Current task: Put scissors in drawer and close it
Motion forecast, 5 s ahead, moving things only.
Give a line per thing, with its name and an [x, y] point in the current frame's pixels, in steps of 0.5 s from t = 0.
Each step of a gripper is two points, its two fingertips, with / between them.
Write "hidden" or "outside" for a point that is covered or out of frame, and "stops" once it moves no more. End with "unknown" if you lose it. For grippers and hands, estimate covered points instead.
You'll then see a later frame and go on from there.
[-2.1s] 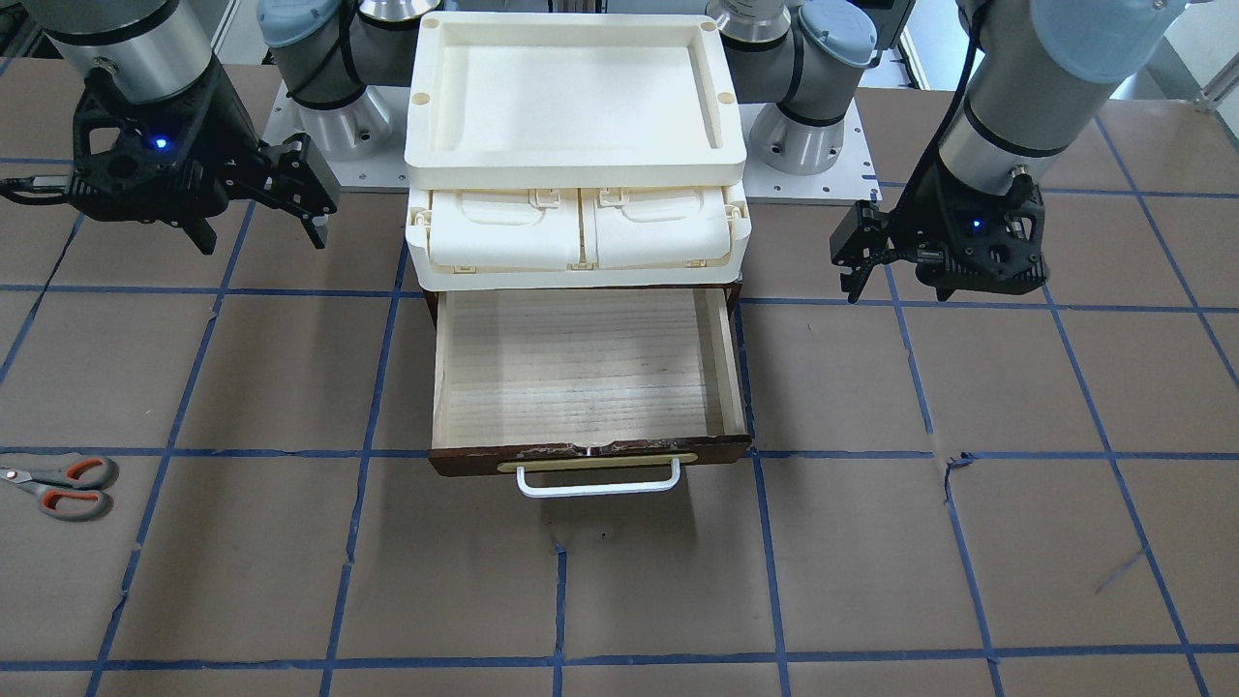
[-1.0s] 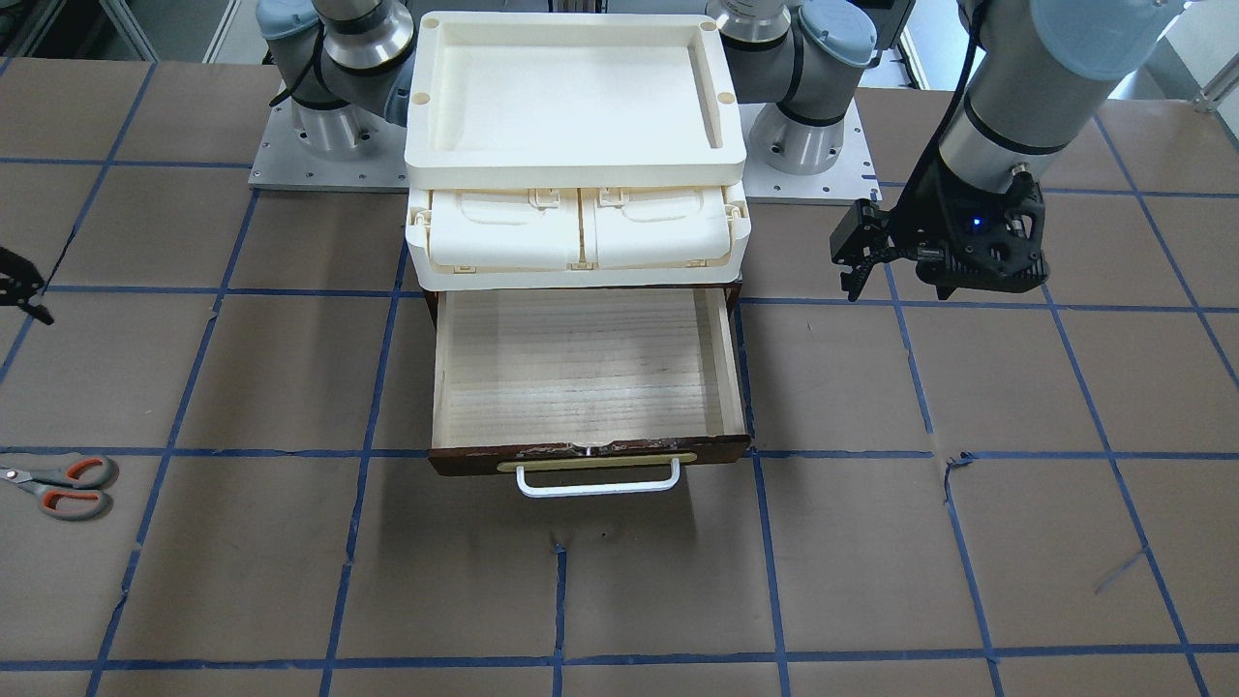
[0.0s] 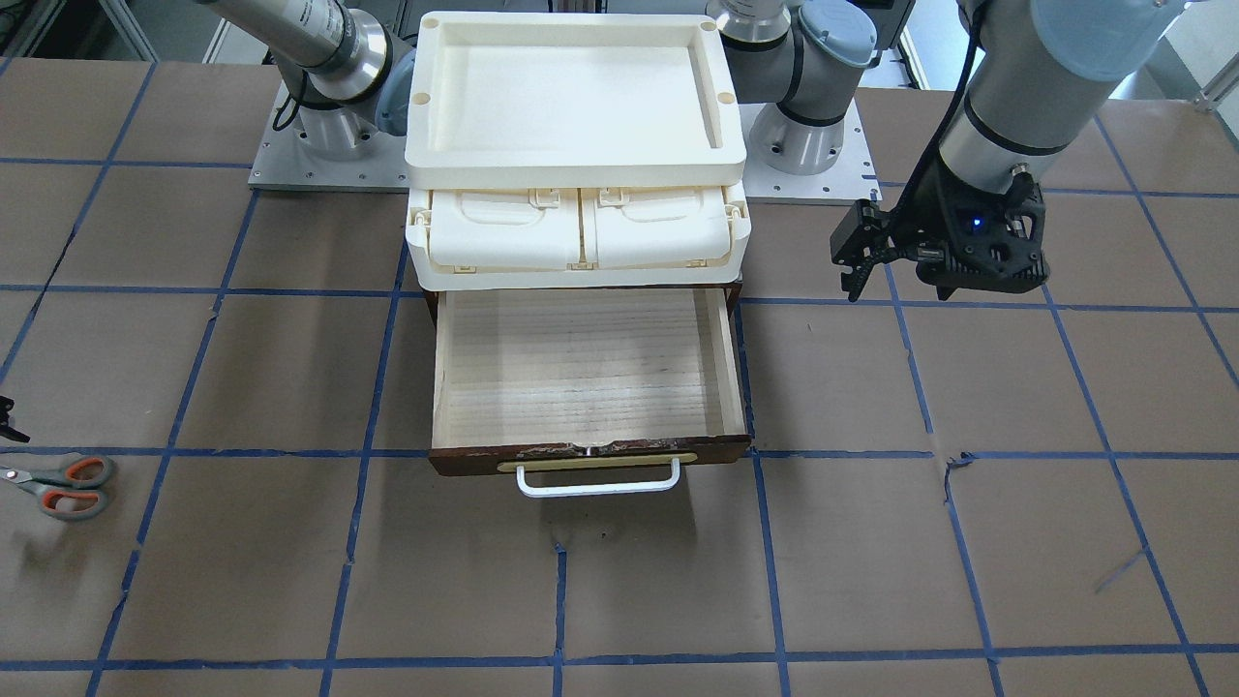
orange-handled scissors: [35, 484] [35, 484] [35, 478] [35, 471] [60, 462] [242, 445] [433, 418] [565, 396] [586, 397] [606, 398] [614, 398]
robot's left gripper: [935, 293]/[847, 286] [935, 292]/[848, 285] [935, 292]/[847, 285] [935, 292]/[847, 285] [935, 292]/[848, 285] [935, 292]/[848, 285] [934, 292]/[847, 285] [948, 295]/[862, 287] [958, 292]/[870, 290] [964, 293]/[875, 294] [976, 256]/[887, 260]
robot's right gripper: [12, 442]/outside [36, 439]/outside [36, 448]/[6, 502] [23, 466]/[10, 489] [28, 449]/[13, 473] [224, 440]/[215, 465] [451, 410]/[448, 434] [556, 385]/[557, 408] [592, 388]/[592, 411] stops

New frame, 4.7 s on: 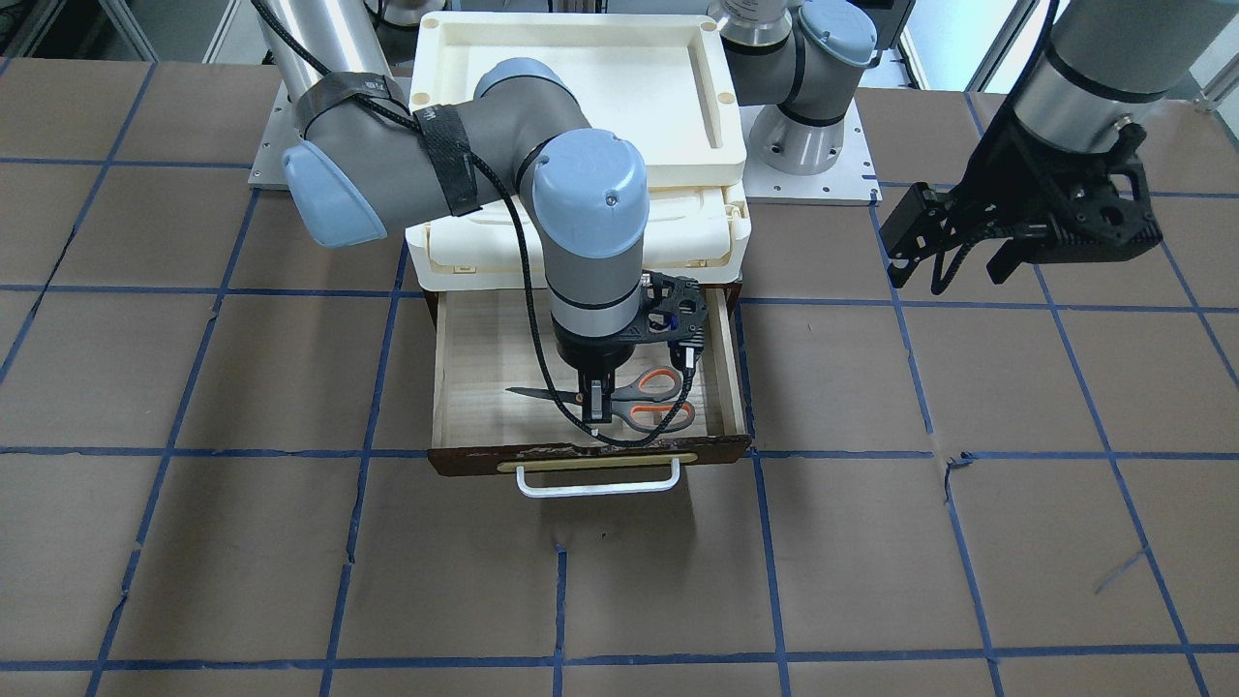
robot's left gripper: [983, 280]/[892, 284] [961, 252]/[873, 255] [968, 264]/[879, 266] [961, 265]/[873, 267] [953, 253]/[866, 255] [944, 242]/[858, 243] [942, 238]/[857, 239] [940, 233]/[856, 234] [952, 243]/[867, 244] [920, 329]/[836, 323] [892, 431]/[813, 424]
robot's right gripper: [598, 391]/[598, 413] [596, 392]/[596, 413] [596, 389]/[596, 411] [596, 388]/[596, 410] [598, 384]/[598, 406] [601, 380]/[600, 401] [601, 376]/[601, 403] [601, 358]/[600, 415] [581, 341]/[565, 411] [433, 292]/[361, 357] [295, 233]/[181, 259]

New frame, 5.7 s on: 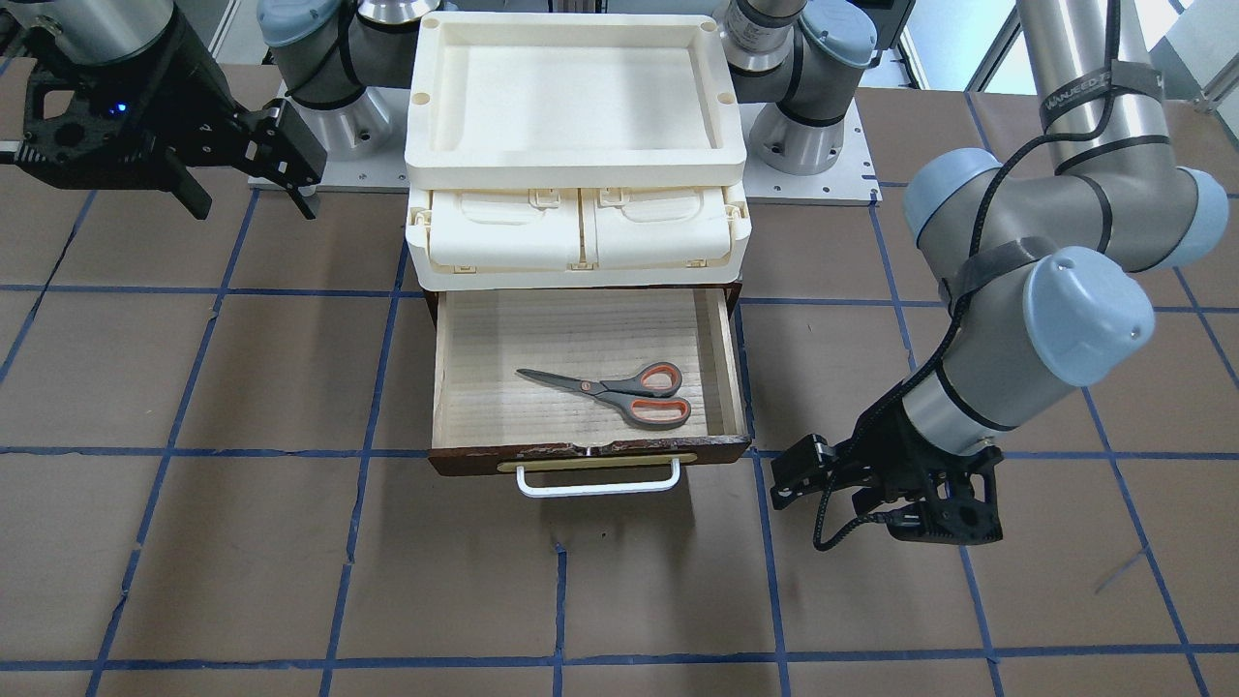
orange-handled scissors: [616, 393] [616, 391] [617, 389] [618, 383] [619, 367] [619, 350] [618, 334] [616, 317] [613, 302] [612, 294] hidden
wooden drawer with white handle: [587, 379] [588, 378] [589, 377] [591, 373] [591, 360] [592, 348] [591, 335] [589, 322] [587, 312] [586, 305] [584, 298]
robot's left gripper: [855, 505]/[781, 500] [820, 500]/[747, 493] [799, 478]/[729, 471] [783, 448]/[714, 443] [772, 422]/[705, 420] [767, 401]/[701, 403] [768, 378]/[702, 380] [766, 361]/[700, 366] [764, 344]/[700, 350] [760, 323]/[696, 330] [758, 302]/[694, 310]
robot's right gripper: [308, 207]/[207, 207] [273, 212]/[165, 211] [269, 211]/[157, 208] [277, 215]/[165, 212] [281, 217]/[170, 217] [300, 225]/[191, 233] [305, 227]/[196, 236] [304, 225]/[196, 234] [300, 212]/[192, 217] [305, 201]/[199, 202] [306, 202]/[201, 202]

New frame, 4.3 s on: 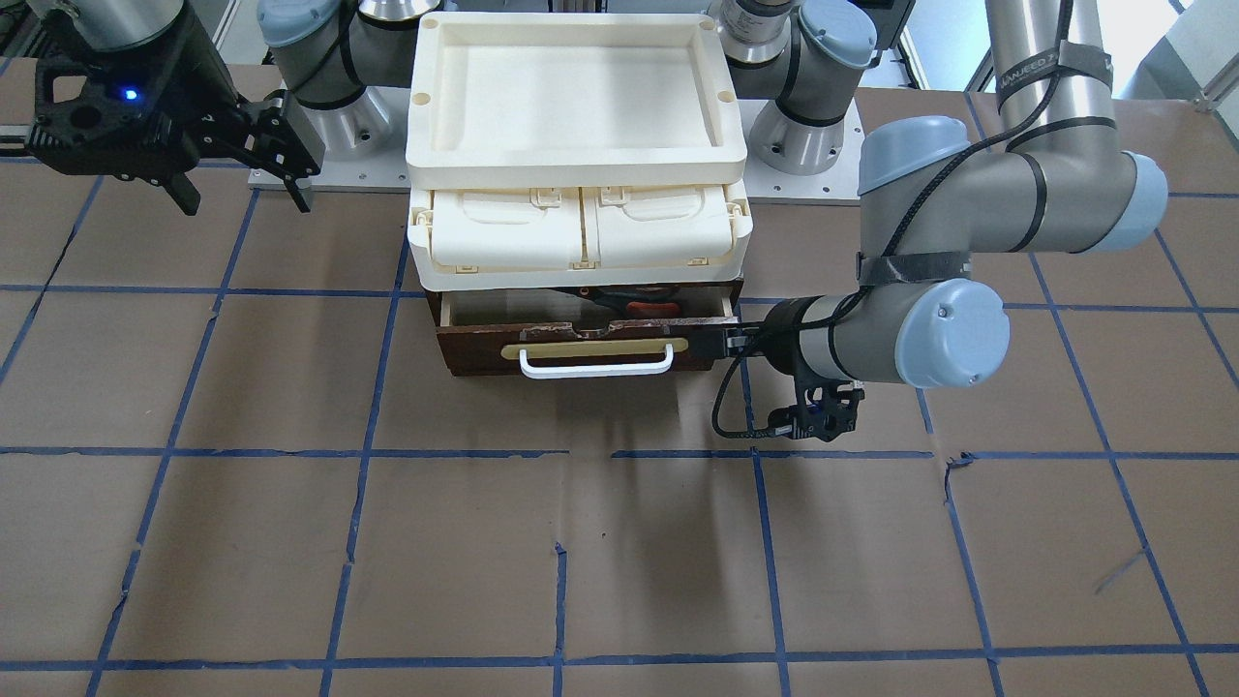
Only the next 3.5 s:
robot's left gripper: [763, 334]/[698, 341] [759, 310]/[695, 318] [758, 295]/[694, 303] [765, 332]/[699, 338] [815, 418]/[740, 419] [891, 385]/[802, 387] [893, 332]/[801, 332] [919, 283]/[827, 291]

